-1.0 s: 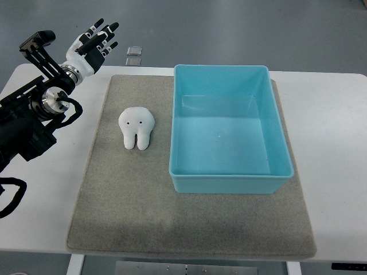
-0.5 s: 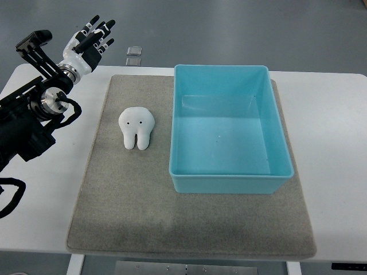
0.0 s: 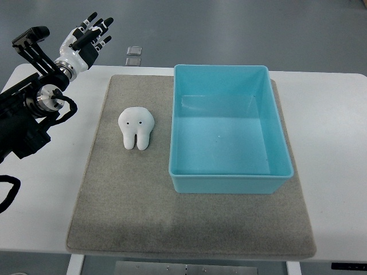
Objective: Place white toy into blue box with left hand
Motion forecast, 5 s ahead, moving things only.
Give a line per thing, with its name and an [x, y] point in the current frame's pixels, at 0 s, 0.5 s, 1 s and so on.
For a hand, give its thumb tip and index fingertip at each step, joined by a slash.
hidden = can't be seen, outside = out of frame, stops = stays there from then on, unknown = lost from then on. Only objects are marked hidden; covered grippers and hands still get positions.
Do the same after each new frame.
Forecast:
white bunny plush toy: [136, 126] [136, 126] [136, 126] [136, 126] [136, 126] [136, 126] [136, 126] [136, 126] [136, 126] [134, 127] [144, 98]
black and white robot hand: [112, 19]/[96, 13] [127, 40]/[116, 15] [129, 81]/[133, 46] [130, 113]/[149, 75] [128, 127]/[154, 92] [126, 132]/[154, 98] [126, 132]/[154, 98] [126, 133]/[153, 101] [131, 131]/[152, 106] [136, 124]/[144, 112] [146, 94]/[153, 82]

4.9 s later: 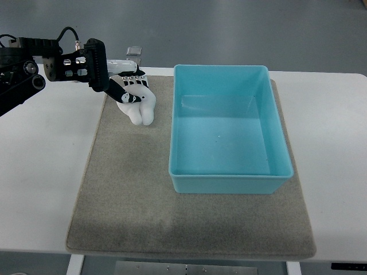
white bunny plush toy: [138, 103] [166, 78] [183, 92] [193, 109] [203, 100] [213, 91] stops
black and white robot hand: [140, 100]/[147, 88] [167, 75]/[174, 61] [184, 88]/[191, 74] [194, 105]/[202, 91] [181, 84]/[188, 53] [169, 62]/[174, 15] [134, 37]/[131, 9] [99, 11]/[88, 2] [90, 4]/[80, 0] [95, 7]/[93, 0] [93, 8]/[90, 0]

